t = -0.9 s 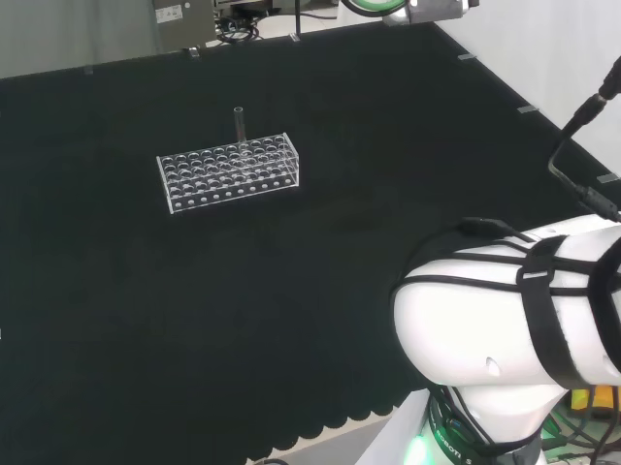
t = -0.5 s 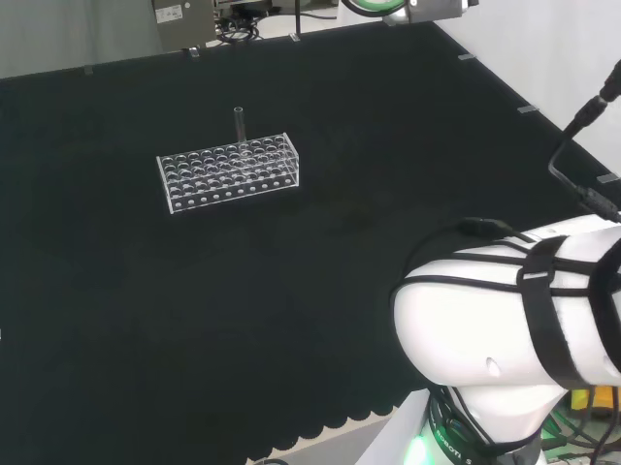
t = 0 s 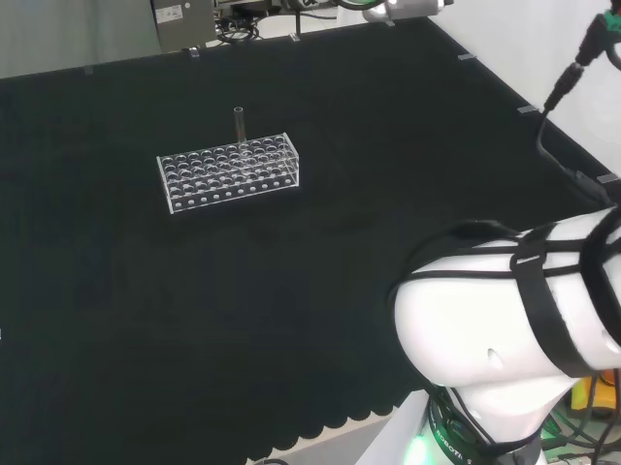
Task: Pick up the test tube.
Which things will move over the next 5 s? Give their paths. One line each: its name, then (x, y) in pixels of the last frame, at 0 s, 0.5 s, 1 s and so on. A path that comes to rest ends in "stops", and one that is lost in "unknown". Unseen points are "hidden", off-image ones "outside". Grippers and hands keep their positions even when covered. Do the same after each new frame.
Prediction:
robot's hand: outside outside (264, 13) (244, 43) (237, 72) (243, 100) (242, 112) (239, 126) (237, 130) (228, 129) (223, 110)

